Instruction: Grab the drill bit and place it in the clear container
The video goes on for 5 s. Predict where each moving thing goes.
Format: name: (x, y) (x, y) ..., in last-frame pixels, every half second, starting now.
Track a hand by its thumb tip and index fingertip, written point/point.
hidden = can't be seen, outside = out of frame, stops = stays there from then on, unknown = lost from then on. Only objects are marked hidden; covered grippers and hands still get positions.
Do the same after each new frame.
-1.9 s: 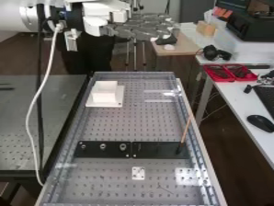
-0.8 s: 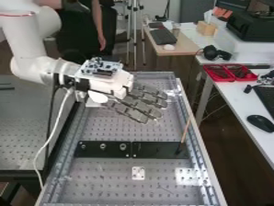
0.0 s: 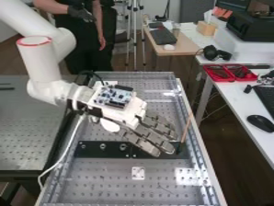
five-fingered robot hand: (151, 124)/(175, 129) (158, 131)/(172, 132) (159, 137)/(172, 138) (159, 138)/(169, 138) (158, 138)/(167, 138) (158, 139)/(166, 139) (158, 139)/(165, 140) (158, 140)/(164, 140) stops
human hand, black glove on the left: (90, 14)/(96, 21) (94, 18)/(101, 24) (95, 20)/(101, 26) (96, 21)/(101, 27) (96, 22)/(101, 27) (97, 23)/(102, 27) (98, 24)/(102, 27) stops

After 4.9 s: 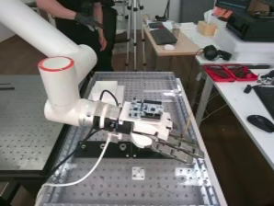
thin dark drill bit: hidden hidden hidden hidden (161, 91) (157, 63) (158, 61) (162, 69) (165, 76) (166, 80) (167, 83)
five-fingered robot hand: (158, 140)/(162, 140) (158, 140)/(162, 140) (159, 135)/(164, 135) (158, 120)/(164, 120) (155, 86)/(161, 85) (151, 58)/(157, 56) (152, 55)/(158, 54) (158, 65)/(163, 64) (162, 73)/(167, 72) (163, 76)/(168, 75) (164, 79)/(169, 79)
human hand, black glove on the left: (99, 25)/(103, 28) (99, 25)/(103, 28) (99, 17)/(103, 20) (98, 12)/(102, 15) outside outside outside outside (109, 3)/(114, 5) (110, 6)/(115, 8) (111, 8)/(116, 10)

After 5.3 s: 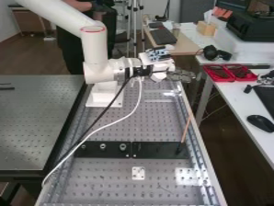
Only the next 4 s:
thin dark drill bit: (168, 85) (166, 88) (165, 92) stops
five-fingered robot hand: (164, 81)/(170, 81) (162, 81)/(173, 81) (160, 81)/(187, 73) (154, 72)/(185, 64) (149, 66)/(180, 56) (147, 61)/(178, 50) (148, 60)/(179, 48) (145, 53)/(177, 42) (138, 46)/(170, 37)
human hand, black glove on the left: (111, 9)/(116, 12) (110, 9)/(117, 12) (107, 5)/(115, 9) outside outside outside outside outside outside
human hand, bare on the right: outside outside (107, 45)/(107, 51) (138, 37)/(144, 40) (149, 35)/(156, 38) (147, 27)/(155, 29) (126, 9)/(132, 12) (99, 4)/(94, 6) (99, 4)/(107, 6)

